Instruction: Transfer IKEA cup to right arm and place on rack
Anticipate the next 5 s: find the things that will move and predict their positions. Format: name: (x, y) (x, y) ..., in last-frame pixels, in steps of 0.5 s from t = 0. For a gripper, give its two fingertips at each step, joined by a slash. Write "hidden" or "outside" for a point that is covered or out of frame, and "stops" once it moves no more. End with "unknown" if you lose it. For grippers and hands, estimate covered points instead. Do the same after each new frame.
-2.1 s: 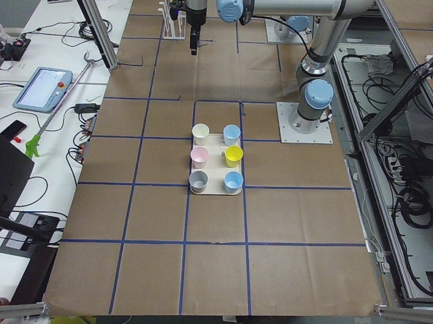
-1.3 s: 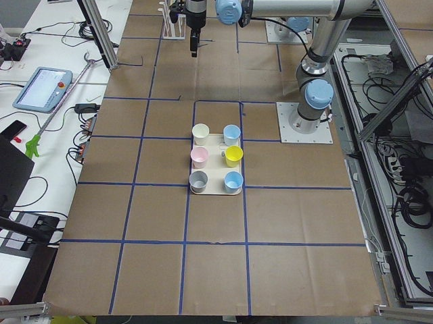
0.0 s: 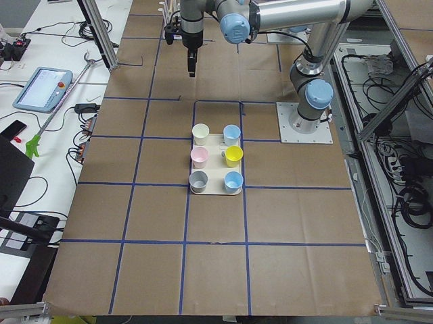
cream cup: (201, 134) (201, 134) (201, 134) (201, 134) (201, 134) (200, 134) (197, 131) (192, 126) (186, 105) (173, 82) (169, 66)
robot's left gripper: (193, 76)/(194, 61) (194, 101)/(195, 86) (195, 120)/(196, 105) (196, 132)/(197, 117) (201, 136)/(202, 121) (202, 136)/(202, 124) (201, 131)/(201, 129) (194, 120)/(194, 120) (191, 98)/(191, 98) (176, 77)/(176, 77) (164, 45)/(164, 44)
robot's right gripper: outside outside outside outside outside outside outside outside outside outside/(209, 9) (201, 1)/(210, 13)

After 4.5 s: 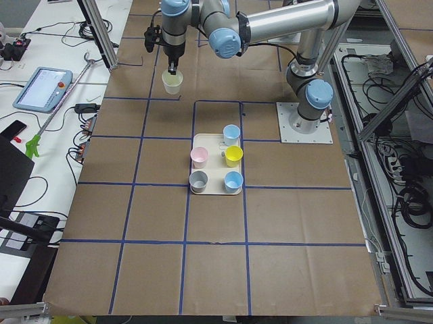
cream cup: (173, 82) (169, 66) (166, 49) (163, 33) (172, 29) (179, 26) stops
robot's left gripper: (176, 77)/(176, 77) (164, 44)/(164, 44) (161, 31)/(161, 31) (168, 28)/(168, 28) (183, 22)/(183, 22) (187, 23)/(188, 23) stops
robot's right gripper: outside/(209, 9) (201, 1)/(210, 13) (197, 9)/(206, 20) (192, 15)/(202, 25) (187, 10)/(197, 23) (184, 8)/(194, 22) (184, 11)/(195, 25) (181, 11)/(192, 25) (176, 14)/(188, 28) (173, 16)/(184, 30) (173, 19)/(184, 33)

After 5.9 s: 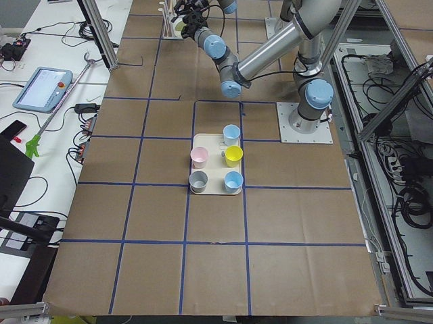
cream cup: (180, 26) (176, 22) (172, 17) (168, 13) (164, 4) hidden hidden hidden (158, 9) (162, 15) (162, 16)
robot's left gripper: (187, 24)/(188, 23) (183, 25)/(190, 20) (176, 28)/(192, 18) (170, 34)/(185, 22) (154, 42)/(165, 27) (159, 54)/(164, 40) (192, 58)/(194, 44) (206, 55)/(206, 41) (218, 76)/(218, 61) (229, 109)/(229, 93) (231, 122)/(230, 106)
robot's right gripper: (174, 23)/(182, 33) (173, 23)/(182, 33) (171, 21)/(179, 31) (161, 5)/(166, 13) outside outside (154, 1)/outside (154, 5)/outside (155, 6)/outside (155, 5)/outside (154, 1)/outside

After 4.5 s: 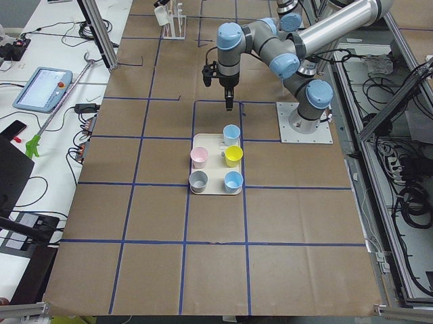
light blue cup: (231, 135) (231, 135) (231, 135) (231, 136) (226, 130) (221, 123) (215, 117) (194, 101) (171, 79) (151, 54) (150, 44)
robot's left gripper: (229, 109)/(229, 93) (231, 122)/(230, 106) (230, 133)/(230, 117) (232, 135)/(231, 120) (232, 133)/(232, 126) (229, 128)/(229, 128) (218, 114)/(218, 114) (200, 97)/(200, 97) (171, 75)/(171, 74) (153, 48)/(154, 48) (157, 39)/(158, 38)
robot's right gripper: (155, 5)/outside (154, 1)/outside outside outside outside/(173, 8) outside/(179, 11) stops

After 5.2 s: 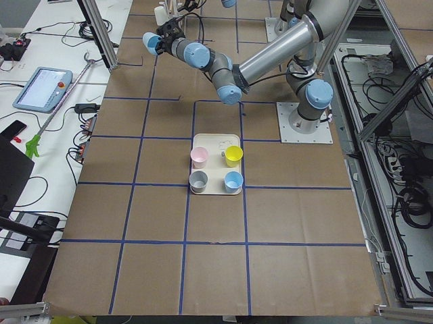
light blue cup: (152, 43) (162, 36) (171, 29) (174, 26) stops
robot's left gripper: (162, 40)/(162, 40) (173, 31)/(173, 30) (181, 28)/(181, 27) stops
robot's right gripper: outside/(178, 10) outside/(178, 10) outside/(179, 12) (173, 3)/(181, 20) (174, 8)/(182, 24) (173, 11)/(181, 27) (171, 12)/(180, 29) (169, 15)/(177, 32) (168, 16)/(177, 32) stops

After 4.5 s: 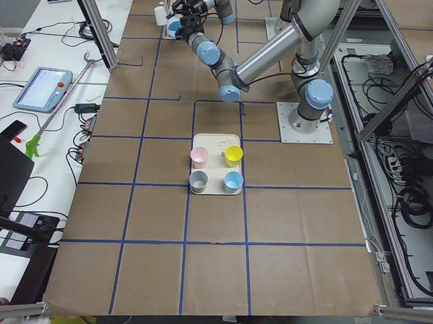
light blue cup: (175, 26) (175, 26) (175, 25) (175, 25) (173, 24) (171, 18) (169, 11) (166, 4) hidden hidden hidden
robot's left gripper: (183, 26)/(183, 26) (181, 26)/(183, 25) (176, 27)/(188, 23) (169, 35)/(187, 29) (158, 52)/(174, 42) (139, 63)/(153, 51) (141, 64)/(151, 50) (171, 71)/(176, 56) (193, 67)/(195, 54) (199, 60)/(202, 47) (201, 57)/(204, 44)
robot's right gripper: (168, 19)/(175, 31) (169, 19)/(175, 31) (169, 19)/(175, 31) (168, 19)/(175, 31) (166, 16)/(172, 28) (162, 7)/(167, 19) outside/(165, 6) outside outside outside outside

